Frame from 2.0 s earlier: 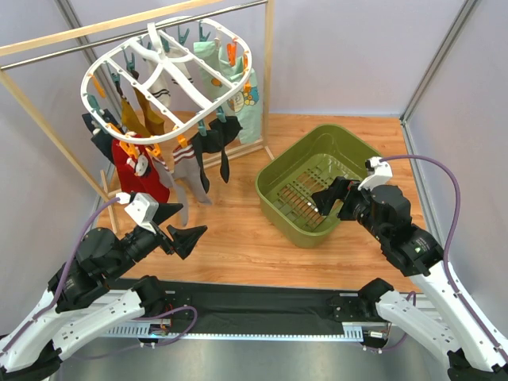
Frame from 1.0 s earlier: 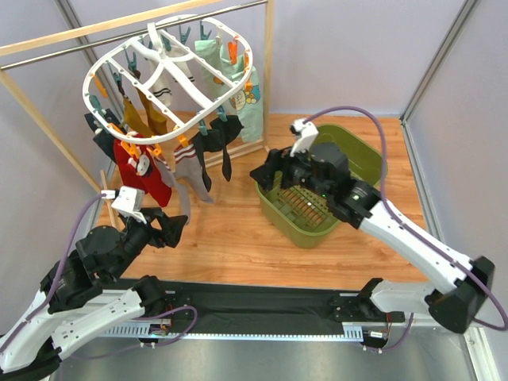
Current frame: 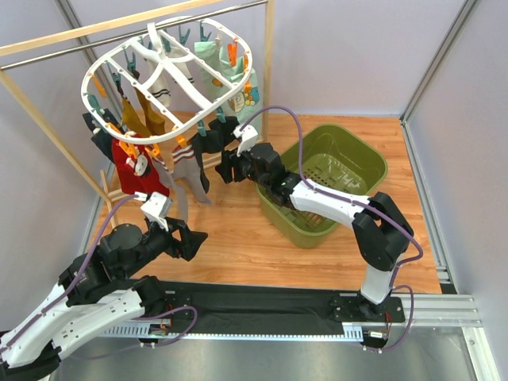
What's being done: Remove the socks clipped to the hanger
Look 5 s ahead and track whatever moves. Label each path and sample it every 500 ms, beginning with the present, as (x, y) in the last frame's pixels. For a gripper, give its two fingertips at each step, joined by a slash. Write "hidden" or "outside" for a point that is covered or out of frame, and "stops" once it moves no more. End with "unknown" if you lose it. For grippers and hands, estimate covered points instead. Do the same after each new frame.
black sock: (224, 141) (233, 147) (235, 158) (227, 167) (220, 168) (208, 170) (208, 174) (213, 175) (214, 175) (219, 186) (235, 213)
black sock: (204, 153) (207, 153) (209, 160) (202, 159) (191, 163) (177, 167) stops
grey sock with maroon striped cuff: (189, 172) (191, 171) (189, 171) (180, 171) (165, 173) (153, 170) (154, 170) stops
robot's left gripper: (185, 222)/(207, 233) (183, 219)/(205, 230) (200, 208)/(223, 224) (207, 198)/(228, 221) (219, 201)/(226, 209) (219, 209)/(219, 209) (220, 215)/(220, 215) (222, 218)/(222, 218) (224, 218)/(224, 218) (224, 218)/(224, 218) (234, 229)/(234, 229)
robot's right gripper: (217, 167)/(230, 160) (227, 170)/(227, 170) (225, 189)/(225, 189) (219, 199)/(219, 199) (217, 201)/(217, 200) (214, 194)/(225, 182) (209, 152)/(229, 134) (191, 146)/(210, 130) (189, 135)/(198, 127) (189, 130)/(193, 127) (189, 131)/(193, 127)

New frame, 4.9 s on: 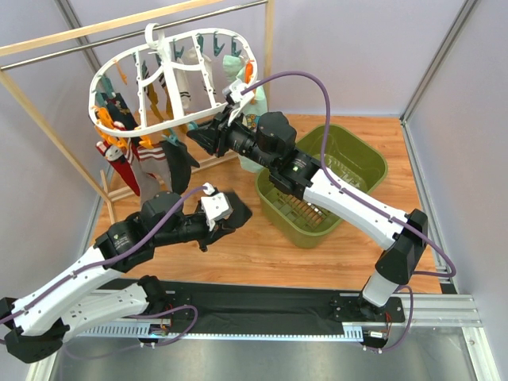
black sock: (235, 211) (233, 220) (231, 226) (228, 231) (260, 198) (302, 196) (309, 199) stops
black sock: (179, 164) (183, 166) (196, 158) (210, 150) (226, 139) (233, 132) (237, 120) (238, 115) (238, 117) (235, 124) (228, 136)
grey sock with maroon striped cuff: (156, 170) (161, 175) (177, 173) (193, 171) (212, 166) (223, 162) (232, 157) (235, 153) (234, 155) (227, 160) (217, 166)
robot's left gripper: (234, 229)/(234, 229) (231, 228)/(231, 228) (221, 219)/(221, 219) (228, 230)/(228, 230) (221, 210)/(232, 233) (187, 189)/(208, 205) (165, 184)/(191, 197) stops
robot's right gripper: (189, 131)/(193, 127) (193, 136)/(199, 130) (226, 197)/(237, 170) (229, 243)/(228, 214) (244, 201)/(244, 201) (324, 168)/(334, 168) (285, 151)/(304, 149) (228, 171)/(239, 161) (220, 176)/(226, 169) (217, 191)/(226, 178) (244, 167)/(254, 154)

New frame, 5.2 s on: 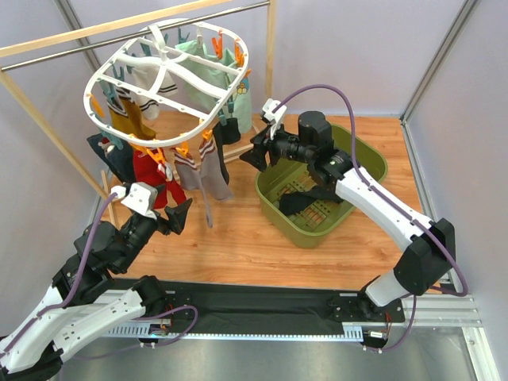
black sock: (225, 141) (218, 146) (207, 155) (203, 162) (211, 170) (207, 174) (210, 170) (206, 172) (203, 174) (201, 179) (207, 179)
grey sock with maroon striped cuff: (213, 168) (204, 171) (190, 174) (177, 175) (169, 175) (174, 173) (185, 171) (177, 175) (165, 175) (157, 177) (167, 178)
robot's left gripper: (166, 185)/(192, 197) (169, 185)/(194, 198) (171, 185)/(195, 199) (173, 185)/(197, 199) (182, 190)/(203, 206) (198, 194)/(219, 210) (211, 188)/(228, 199) (216, 191)/(216, 191) (218, 194)/(218, 194) (220, 197)/(220, 197) (222, 198)/(222, 198)
robot's right gripper: (240, 156)/(250, 141) (224, 151)/(232, 134) (219, 148)/(224, 135) (205, 161)/(205, 161) (210, 164)/(210, 164) (212, 173)/(212, 173) (212, 174)/(212, 174) (211, 168)/(215, 157) (204, 136)/(216, 119) (184, 145)/(196, 127) (178, 146)/(191, 129)

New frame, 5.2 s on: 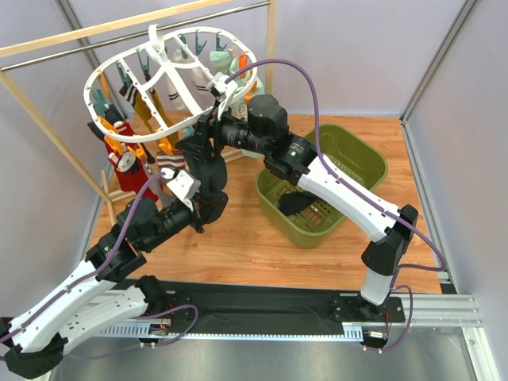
black sock: (209, 179) (210, 187) (211, 197) (217, 205) (226, 216) (242, 191) (293, 185) (321, 195) stops
grey sock with maroon striped cuff: (171, 178) (171, 178) (170, 178) (176, 177) (185, 176) (190, 172) (196, 170) (203, 167) (207, 165) (212, 163) (214, 170)
robot's left gripper: (224, 198)/(224, 198) (225, 199)/(225, 199) (223, 199)/(223, 199) (227, 211)/(227, 211) (239, 225)/(239, 225) (223, 202)/(233, 221) (178, 184)/(197, 195) (169, 182)/(190, 190) (168, 183)/(189, 191) (168, 183)/(189, 191) (181, 186)/(201, 198)
robot's right gripper: (177, 144)/(189, 130) (180, 136)/(183, 133) (181, 153)/(195, 137) (236, 216)/(242, 184) (232, 234)/(230, 209) (237, 209)/(238, 209) (315, 178)/(320, 178) (285, 170)/(308, 166) (213, 178)/(228, 160) (205, 179)/(209, 172) (210, 179)/(210, 179)

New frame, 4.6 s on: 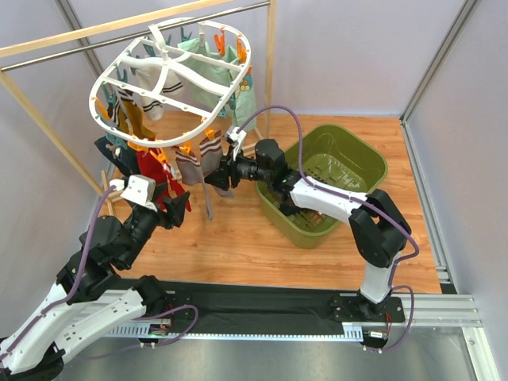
grey sock with maroon striped cuff: (213, 163) (214, 172) (215, 181) (211, 181) (206, 188) (204, 194) (203, 197) (202, 199) (202, 196) (206, 196) (213, 194)
robot's left gripper: (168, 183)/(189, 191) (181, 186)/(201, 198) (202, 193)/(220, 210) (211, 199)/(220, 209) (219, 209)/(219, 209) (221, 213)/(221, 213) (221, 220)/(221, 220) (224, 221)/(224, 221) (224, 220)/(224, 220) (227, 219)/(227, 219) (233, 218)/(233, 218)
robot's right gripper: (205, 179)/(209, 172) (210, 179)/(210, 179) (209, 192)/(209, 192) (206, 197)/(206, 197) (213, 186)/(219, 167) (202, 155)/(206, 128) (194, 158)/(194, 134) (187, 148)/(187, 127) (194, 161)/(200, 143) (212, 177)/(217, 159) (228, 211)/(230, 192)

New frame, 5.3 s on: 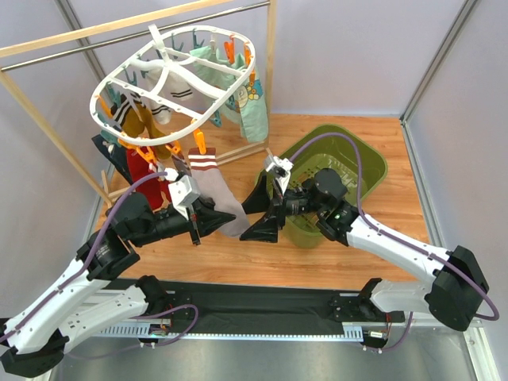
grey sock with maroon striped cuff: (217, 193) (222, 191) (233, 191) (238, 193) (243, 193) (239, 195) stops
robot's left gripper: (236, 215)/(236, 215) (238, 211)/(238, 211) (222, 189)/(234, 205) (215, 153)/(232, 165) (212, 135)/(230, 139) (200, 131)/(223, 130) (200, 137)/(221, 136) (199, 135)/(217, 134) (196, 133)/(215, 130) (205, 132)/(212, 131) (207, 131)/(214, 130)
robot's right gripper: (239, 236)/(234, 214) (237, 249)/(232, 224) (235, 237)/(235, 237) (240, 239)/(240, 238) (246, 237)/(246, 236) stops

